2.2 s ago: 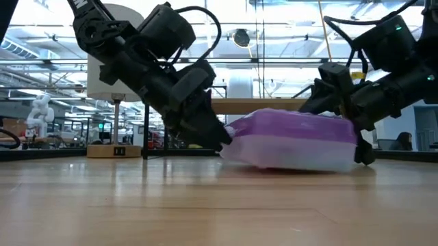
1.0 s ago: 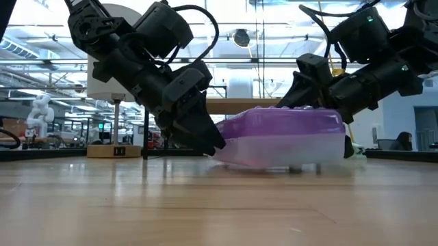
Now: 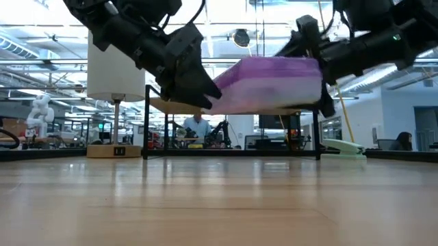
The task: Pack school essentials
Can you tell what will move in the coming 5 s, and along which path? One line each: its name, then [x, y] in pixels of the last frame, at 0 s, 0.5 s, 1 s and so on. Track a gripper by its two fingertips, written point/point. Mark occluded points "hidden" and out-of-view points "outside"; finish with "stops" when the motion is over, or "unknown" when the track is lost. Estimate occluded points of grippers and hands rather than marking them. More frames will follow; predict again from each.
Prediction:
pencil box with purple lid: [266, 85] [272, 69] [260, 61] [242, 62] [233, 78] [233, 79] [234, 80] [235, 80] [243, 78] [244, 77] [244, 81]
robot's left gripper: [216, 103]/[225, 93] [223, 89]/[232, 81] [215, 80]/[225, 74] [203, 73]/[213, 71] [197, 83]/[206, 81] [189, 65]/[198, 62] [223, 45]/[232, 38] [226, 73]/[236, 69] [224, 74]/[234, 70] [220, 79]/[230, 76] [216, 85]/[226, 83]
robot's right gripper: [263, 61]/[273, 99] [250, 47]/[260, 84] [243, 44]/[252, 74] [233, 52]/[244, 75] [231, 73]/[243, 91] [233, 74]/[244, 93] [232, 68]/[242, 89] [231, 72]/[241, 93] [237, 63]/[247, 82] [237, 63]/[248, 84] [240, 69]/[250, 90]

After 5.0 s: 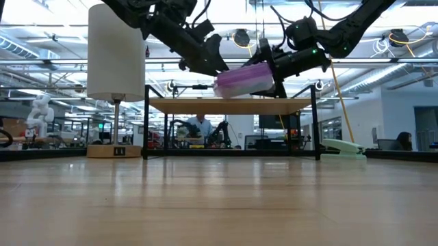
pencil box with purple lid: [244, 81] [242, 81] [234, 81] [231, 81] [226, 81] [218, 85] [212, 85] [209, 85] stops
robot's left gripper: [216, 85]/[226, 83] [210, 85]/[221, 83] [207, 60]/[218, 57] [227, 46]/[238, 43] [230, 67]/[239, 68] [223, 74]/[232, 76] [216, 68]/[224, 70] [214, 39]/[223, 34] [197, 26]/[203, 10] [179, 35]/[179, 26] [154, 40]/[154, 39]
robot's right gripper: [240, 69]/[250, 90] [240, 68]/[249, 87] [237, 68]/[251, 88] [233, 63]/[245, 86] [229, 68]/[241, 90] [236, 67]/[248, 85] [234, 31]/[240, 54] [244, 10]/[239, 31] [274, 13]/[268, 25] [295, 29]/[294, 30] [322, 39]/[322, 40]

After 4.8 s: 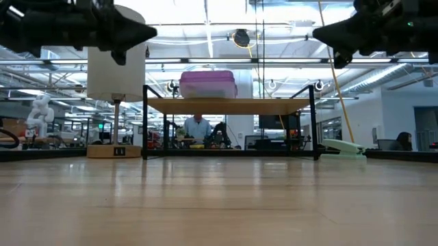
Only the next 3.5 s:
robot's left gripper: [158, 29]/[158, 29] [149, 51]/[149, 50] [136, 58]/[136, 57] [133, 61]/[133, 61] [130, 59]/[129, 59] [112, 54]/[112, 54] [111, 59]/[111, 59] [111, 60]/[111, 59]
robot's right gripper: [313, 32]/[313, 32] [334, 46]/[334, 46] [346, 53]/[346, 53] [349, 65]/[349, 65] stops

